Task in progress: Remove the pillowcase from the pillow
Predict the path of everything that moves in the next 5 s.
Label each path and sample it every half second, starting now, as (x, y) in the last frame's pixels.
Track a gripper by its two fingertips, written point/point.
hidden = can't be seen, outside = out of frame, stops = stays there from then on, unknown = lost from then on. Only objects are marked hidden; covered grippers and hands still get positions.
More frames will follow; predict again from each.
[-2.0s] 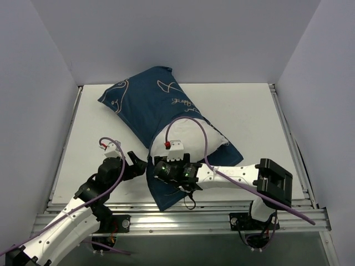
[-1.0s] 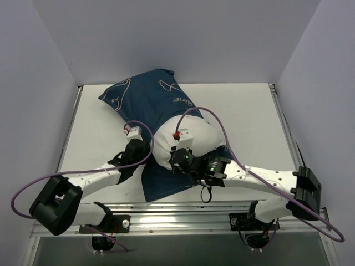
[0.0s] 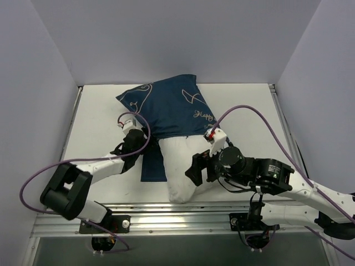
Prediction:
white pillow: (180, 137) (182, 136) (186, 133) (192, 125) (192, 125) (192, 125) (193, 126) (193, 135) (191, 144) (191, 150) (191, 150)
navy embroidered pillowcase: (174, 119) (183, 118) (208, 115) (212, 114) (212, 113) (213, 113) (214, 114) (219, 123) (220, 125) (221, 123) (221, 123)
robot's left gripper: (146, 145)/(157, 139) (147, 144)/(160, 139) (154, 124)/(168, 119) (163, 134)/(180, 142) (174, 152)/(188, 164) (181, 157)/(181, 157) (173, 150)/(173, 150) (149, 145)/(149, 145) (149, 161)/(166, 167) (157, 129)/(173, 130) (176, 140)/(176, 140)
robot's right gripper: (186, 172)/(201, 163) (210, 137)/(231, 138) (175, 162)/(191, 160) (196, 139)/(212, 141) (202, 152)/(218, 156) (193, 157)/(205, 160) (206, 146)/(207, 146) (244, 123)/(245, 124) (237, 119)/(250, 128) (215, 121)/(234, 125) (187, 113)/(207, 107)

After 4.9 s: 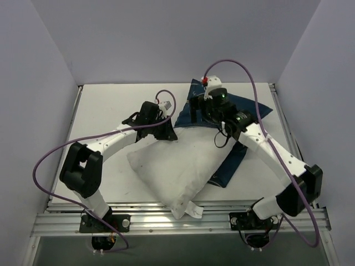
white pillow: (191, 150) (190, 152) (175, 151) (164, 153) (165, 150) (162, 148) (162, 147) (161, 147) (159, 150) (148, 156) (130, 146)
navy embroidered pillowcase: (221, 123) (221, 123) (219, 126) (214, 126) (214, 128) (213, 126) (212, 125) (211, 125) (217, 124) (237, 120) (258, 100)
robot's left gripper: (175, 139)/(177, 139) (172, 139)/(172, 139) (154, 134)/(154, 134) (137, 146)/(137, 146) (137, 126)/(151, 126) (172, 135)/(187, 149) (181, 147)/(192, 160) (186, 150)/(186, 150) (175, 143)/(175, 143) (132, 142)/(132, 142) (121, 128)/(121, 128)
robot's right gripper: (190, 114)/(211, 109) (192, 117)/(194, 116) (224, 98)/(225, 98) (223, 102)/(224, 102) (212, 101)/(229, 104) (216, 132)/(235, 134) (211, 149)/(228, 151) (197, 156)/(213, 156) (212, 140)/(213, 140) (264, 100)/(266, 101) (278, 69)/(280, 70)

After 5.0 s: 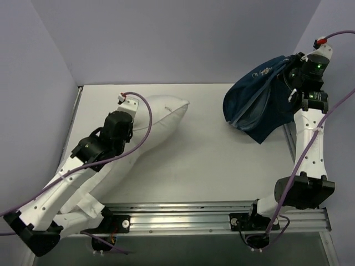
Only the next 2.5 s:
navy embroidered pillowcase: (260, 99) (212, 113) (192, 146) (192, 156) stops
robot's left gripper: (121, 125)/(121, 125) (132, 115)/(137, 116) (110, 121)/(131, 118) (94, 127)/(115, 122) (67, 136)/(91, 129) (15, 162)/(41, 154)
robot's right gripper: (278, 67)/(279, 68) (190, 115)/(192, 115) (164, 194)/(174, 187) (185, 123)/(208, 121) (273, 98)/(299, 110) (305, 121)/(336, 133)

